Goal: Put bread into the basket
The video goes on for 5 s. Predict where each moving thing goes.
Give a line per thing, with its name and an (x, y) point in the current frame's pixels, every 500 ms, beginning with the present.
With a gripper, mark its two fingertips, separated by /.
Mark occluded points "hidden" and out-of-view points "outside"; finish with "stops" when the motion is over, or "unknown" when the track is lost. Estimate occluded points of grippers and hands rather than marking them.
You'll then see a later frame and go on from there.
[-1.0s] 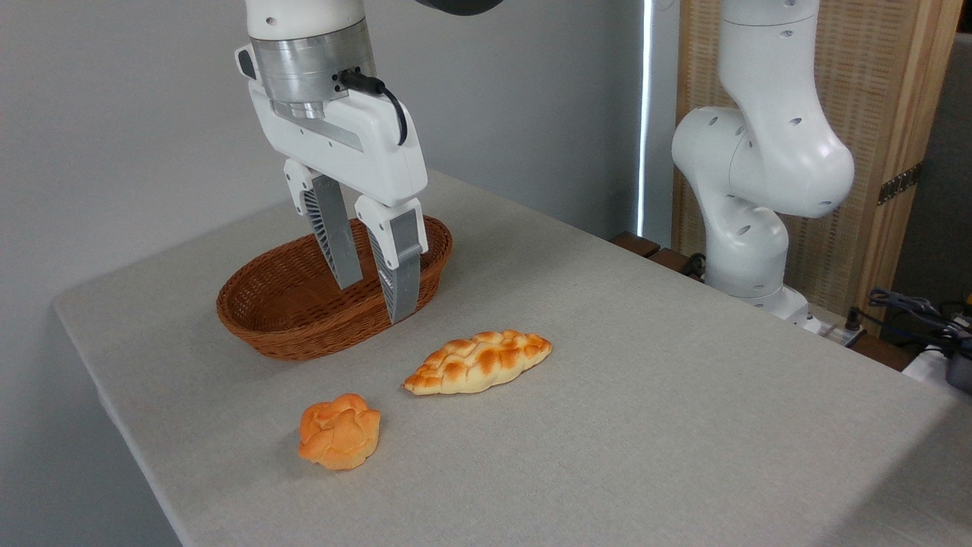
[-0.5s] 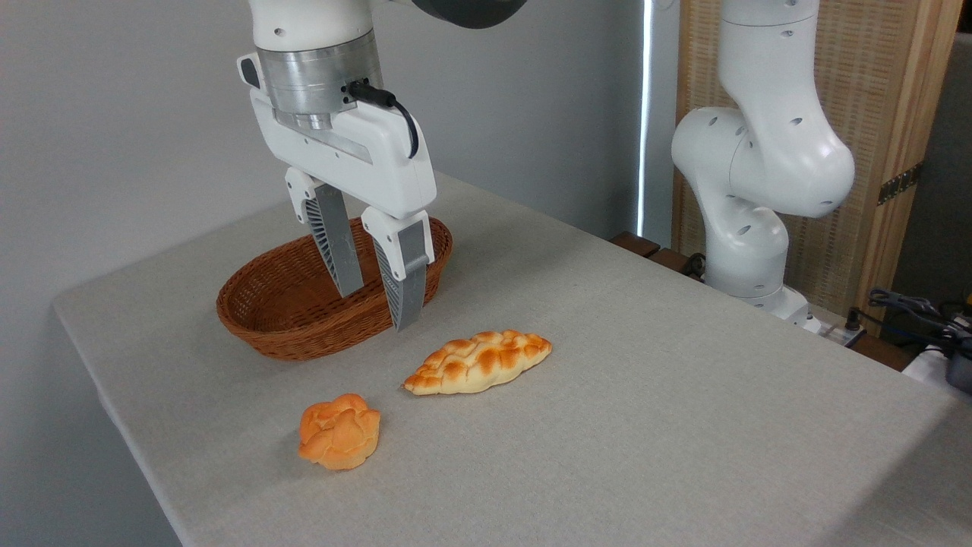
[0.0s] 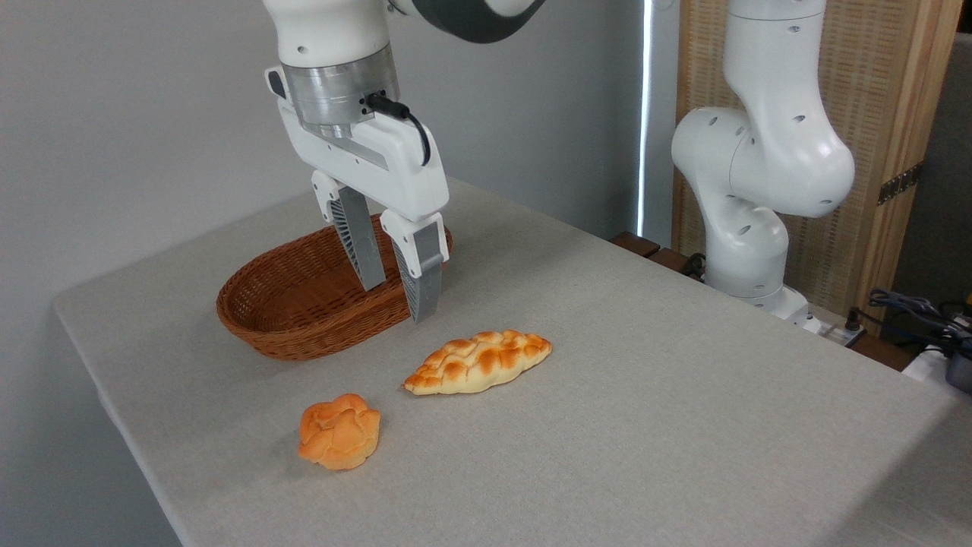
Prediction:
long golden braided bread: (477, 363) (477, 363) (477, 363) (475, 362) (463, 356) (430, 339) (365, 306) (316, 285) (330, 306) stops
robot gripper: (375, 286)/(424, 319) (396, 297)/(430, 332) (441, 323)/(474, 358) (460, 349)/(489, 384) (451, 345)/(474, 373) (420, 330)/(440, 352) (356, 297)/(379, 318) (306, 270)/(333, 291) (307, 264)/(345, 294) (314, 250)/(354, 282) (340, 248)/(388, 277)

